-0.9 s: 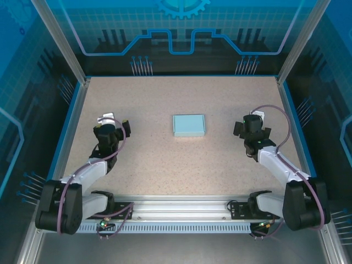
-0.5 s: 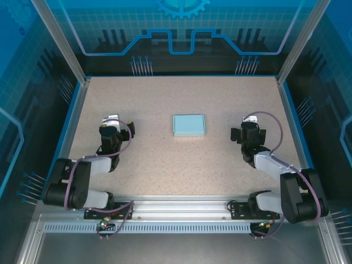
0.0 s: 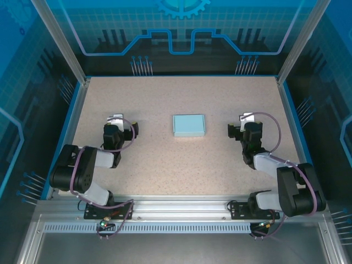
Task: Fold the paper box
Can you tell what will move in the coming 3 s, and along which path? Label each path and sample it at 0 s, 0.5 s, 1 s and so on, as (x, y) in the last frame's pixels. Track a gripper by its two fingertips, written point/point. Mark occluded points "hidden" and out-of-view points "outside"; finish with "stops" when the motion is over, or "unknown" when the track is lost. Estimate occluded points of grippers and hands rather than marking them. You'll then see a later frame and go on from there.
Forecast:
robot's right gripper: (233, 124)/(253, 123) (227, 124)/(245, 121) stops

